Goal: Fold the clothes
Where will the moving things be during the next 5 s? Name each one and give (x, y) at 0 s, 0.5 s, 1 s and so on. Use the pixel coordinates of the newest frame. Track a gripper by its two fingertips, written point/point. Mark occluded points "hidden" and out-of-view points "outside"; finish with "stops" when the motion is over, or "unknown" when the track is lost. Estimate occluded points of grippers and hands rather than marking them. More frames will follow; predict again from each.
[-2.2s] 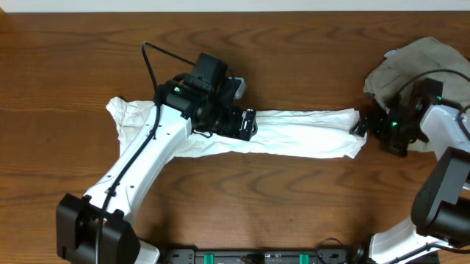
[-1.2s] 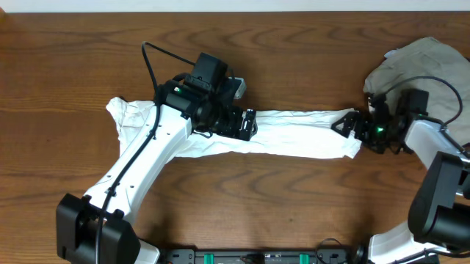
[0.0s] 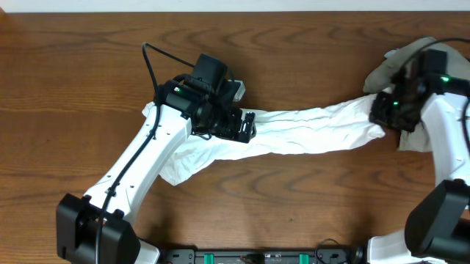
white t-shirt with black print: (254, 134) (242, 135) (235, 135) stops
robot's right gripper: (371, 119)/(371, 119) (335, 122)/(335, 122) (311, 120)/(316, 121) (293, 124)/(302, 125) (280, 122)/(301, 126) (290, 116)/(290, 116) (275, 131)/(275, 131) (267, 140)/(267, 140) (299, 105)/(299, 105) (284, 136)/(284, 136) (294, 115)/(296, 116)

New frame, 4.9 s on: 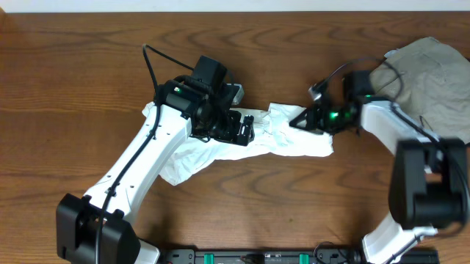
robot's left gripper: (222, 131)/(254, 136) (223, 129)/(255, 135) (223, 129)/(255, 135) (223, 129)/(255, 135) (223, 129)/(255, 135) (214, 126)/(246, 129) (159, 123)/(190, 115) (152, 142)/(175, 131) (155, 147)/(177, 135) (156, 145)/(177, 134) (168, 143)/(184, 131)
robot's right gripper: (290, 124)/(291, 124) (287, 118)/(289, 119) (282, 126)/(283, 126) (301, 122)/(305, 122) (295, 143)/(298, 143) (298, 124)/(321, 121) (306, 136)/(335, 134) (306, 139)/(335, 138) (306, 144)/(335, 144) stops

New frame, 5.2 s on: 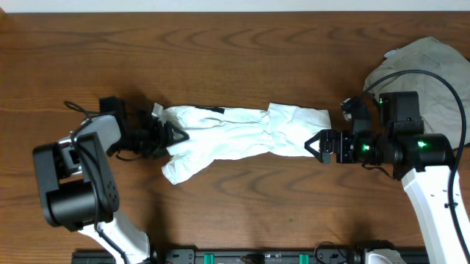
white t-shirt with black print: (237, 135) (232, 136) (189, 138) (204, 137) (218, 137) (226, 138) (231, 138) (236, 138) (238, 138) stops
robot's left gripper: (178, 144)/(187, 137) (178, 146)/(179, 145) (127, 141)/(127, 140) (144, 120)/(145, 120) (194, 126)/(195, 126) (210, 128)/(211, 127) (219, 122)/(220, 122) (240, 115)/(241, 115) (247, 119)/(248, 119) (249, 116)/(251, 116) (246, 121)/(268, 121)
robot's right gripper: (306, 144)/(335, 144) (306, 144)/(335, 144) (309, 144)/(339, 143) (311, 143)/(342, 142) (311, 145)/(342, 144) (311, 143)/(342, 142) (307, 131)/(337, 135) (303, 132)/(332, 137) stops

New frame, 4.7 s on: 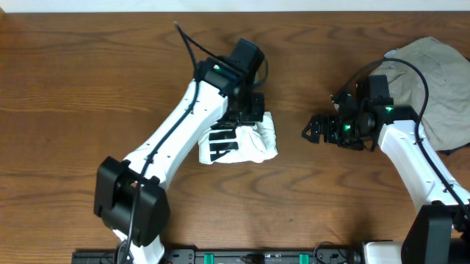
white t-shirt with black print: (239, 138) (241, 137) (243, 136) (243, 135) (243, 135) (244, 135) (244, 134) (242, 133) (238, 132) (229, 133) (227, 132)
robot's left gripper: (252, 120)/(255, 120) (245, 121)/(270, 120) (209, 116)/(236, 112) (184, 118)/(209, 109) (196, 138)/(219, 131) (203, 135)/(225, 129) (204, 140)/(225, 135) (199, 140)/(221, 135) (192, 140)/(214, 134) (186, 140)/(208, 133) (185, 140)/(207, 133)
robot's right gripper: (303, 133)/(332, 139) (303, 135)/(333, 141) (290, 126)/(310, 132) (256, 120)/(256, 120) (248, 127)/(248, 127) (253, 129)/(253, 129) (260, 119)/(260, 119) (295, 120)/(295, 120) (275, 109)/(275, 109) (241, 151)/(241, 151) (266, 156)/(266, 156)

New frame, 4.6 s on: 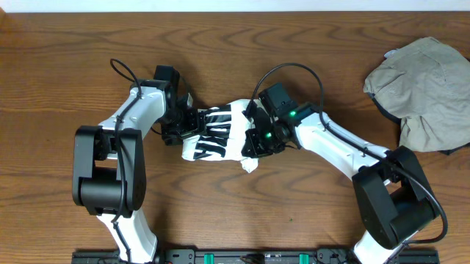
robot's left gripper: (186, 140)/(207, 133) (184, 140)/(206, 133) (178, 140)/(200, 133) (178, 141)/(200, 133) (178, 141)/(199, 133) (178, 141)/(199, 133) (179, 142)/(200, 134) (175, 137)/(197, 130) (182, 134)/(205, 128) (184, 129)/(206, 124) (186, 131)/(208, 125)
robot's right gripper: (244, 154)/(244, 154) (275, 154)/(275, 154) (266, 129)/(268, 129) (235, 134)/(249, 132) (226, 144)/(237, 142) (243, 140)/(243, 140) (249, 135)/(256, 135) (261, 124)/(271, 125) (256, 127)/(266, 126) (260, 132)/(261, 132) (260, 131)/(260, 131)

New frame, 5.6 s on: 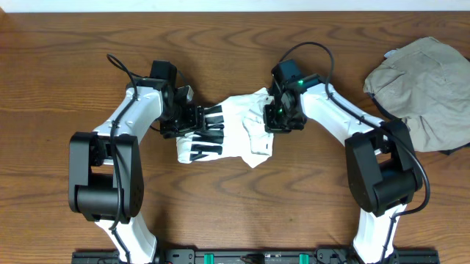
white t-shirt with black print: (228, 129) (230, 130) (229, 130) (228, 130) (228, 130) (228, 130) (229, 130) (236, 130) (244, 130) (250, 130) (250, 130)
robot's left gripper: (185, 132)/(207, 127) (185, 132)/(207, 127) (185, 133)/(207, 128) (182, 133)/(204, 129) (180, 131)/(203, 127) (180, 132)/(203, 128) (180, 132)/(203, 128) (180, 132)/(203, 128) (180, 132)/(203, 128) (189, 118)/(212, 115) (222, 122)/(234, 122)
robot's right gripper: (270, 131)/(270, 131) (273, 135)/(273, 135) (276, 136)/(285, 138) (274, 109)/(289, 112) (258, 100)/(263, 100) (257, 119)/(263, 119) (261, 119)/(261, 119) (272, 120)/(272, 120) (286, 122)/(286, 122) (274, 99)/(308, 100) (265, 97)/(297, 102)

